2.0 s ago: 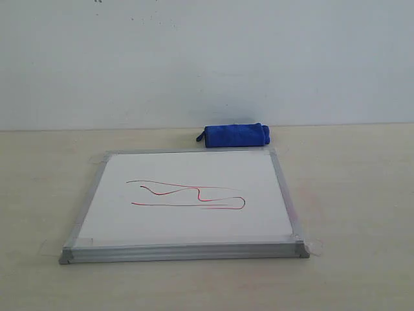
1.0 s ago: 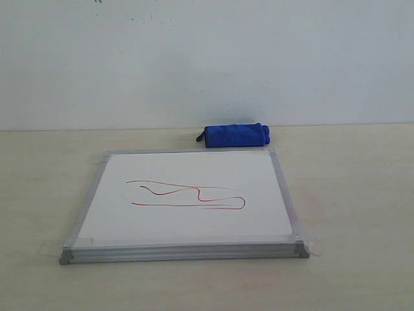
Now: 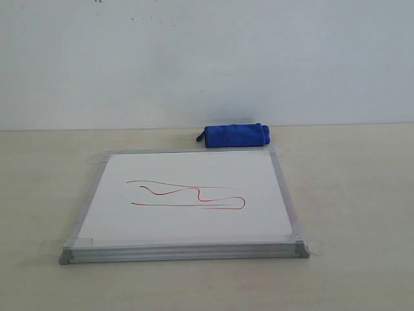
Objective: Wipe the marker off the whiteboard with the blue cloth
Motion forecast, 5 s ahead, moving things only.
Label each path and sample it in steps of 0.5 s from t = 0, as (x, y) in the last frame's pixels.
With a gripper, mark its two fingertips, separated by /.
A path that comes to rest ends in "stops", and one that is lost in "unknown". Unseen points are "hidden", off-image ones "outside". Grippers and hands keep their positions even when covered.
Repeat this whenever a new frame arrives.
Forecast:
robot's right gripper: outside outside outside outside (306, 95)/(306, 95) (258, 116)/(258, 116) (283, 100)/(283, 100) (242, 114)/(242, 114) (232, 112)/(232, 112) (240, 126)/(240, 126) (238, 134)/(238, 134)

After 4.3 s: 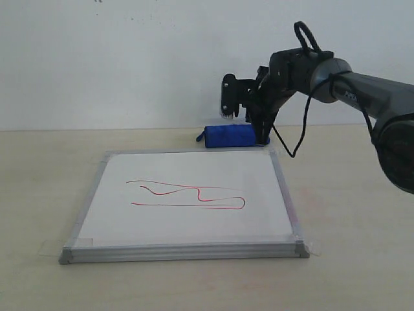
rolled blue cloth: (236, 135) (236, 135) (236, 135) (236, 135) (236, 135) (236, 135) (236, 135) (236, 134) (238, 135) (238, 149) (230, 168)
robot's right gripper: (247, 121)/(247, 121) (238, 136)/(238, 136) (239, 129)/(239, 129) (236, 138)/(244, 116) (238, 140)/(243, 114) (242, 143)/(248, 118) (241, 145)/(248, 122) (244, 130)/(244, 129) (244, 130)/(245, 129) (243, 138)/(243, 138) (235, 155)/(237, 153)

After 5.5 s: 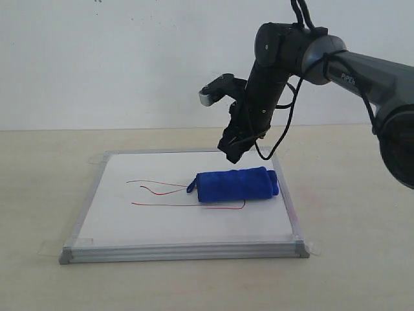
rolled blue cloth: (236, 185) (236, 185) (236, 185) (236, 185) (229, 164) (146, 153) (123, 162) (121, 174) (125, 180) (138, 181) (121, 195)
robot's right gripper: (227, 161)/(239, 148) (251, 196)/(249, 177) (245, 194)/(242, 169) (234, 200)/(235, 172) (230, 165)/(232, 157) (150, 164)/(158, 157) (112, 153)/(123, 150) (117, 183)/(127, 180) (149, 181)/(158, 176) (109, 191)/(118, 185) (149, 191)/(157, 185)

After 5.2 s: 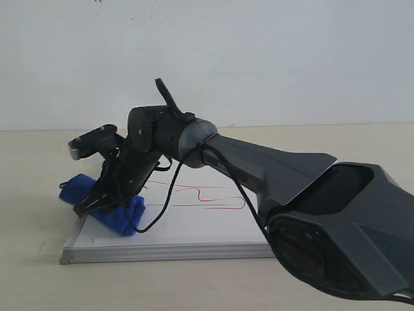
rolled blue cloth: (103, 204) (176, 183) (133, 184) (119, 180) (122, 174) (123, 179) (122, 180) (120, 177) (118, 175) (137, 170) (123, 163)
robot's right gripper: (99, 209)/(108, 203) (174, 186)/(182, 181) (90, 208)/(99, 202) (146, 164)/(155, 161) (113, 181)/(122, 178) (127, 184)/(136, 179) (121, 186)/(127, 178) (134, 174)/(141, 167) (140, 171)/(147, 165) (138, 170)/(144, 163) (123, 162)/(131, 157)

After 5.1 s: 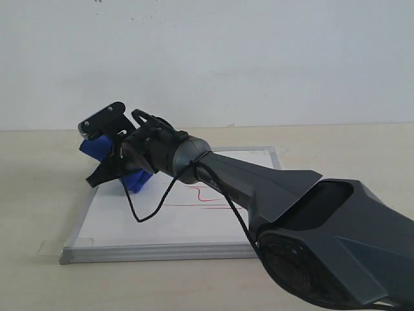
rolled blue cloth: (116, 162) (116, 170) (135, 168) (117, 178) (120, 172) (127, 167) (130, 170) (142, 176) (172, 179) (163, 188) (160, 194)
robot's right gripper: (115, 162)/(123, 156) (115, 175)/(123, 169) (131, 176)/(139, 171) (119, 184)/(126, 178) (117, 176)/(126, 170) (125, 167)/(132, 161) (114, 170)/(122, 164) (155, 182)/(161, 174) (153, 190)/(159, 182) (166, 193)/(170, 184) (156, 206)/(162, 197)

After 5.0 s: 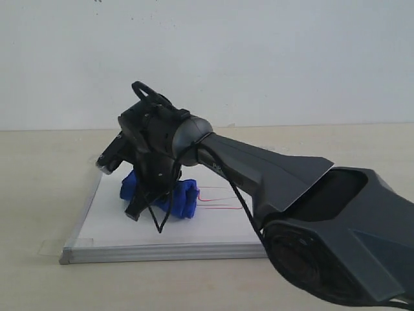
rolled blue cloth: (160, 194) (147, 204) (184, 190) (173, 204) (243, 192) (260, 188) (264, 185) (250, 182) (197, 182) (205, 188) (226, 192)
robot's right gripper: (156, 206)/(162, 197) (142, 213)/(148, 204) (190, 194)/(196, 186) (153, 217)/(159, 208) (231, 196)/(239, 190) (193, 216)/(201, 210) (201, 214)/(208, 207) (247, 189)/(255, 185) (175, 204)/(180, 196) (250, 188)/(256, 180) (190, 215)/(197, 209)

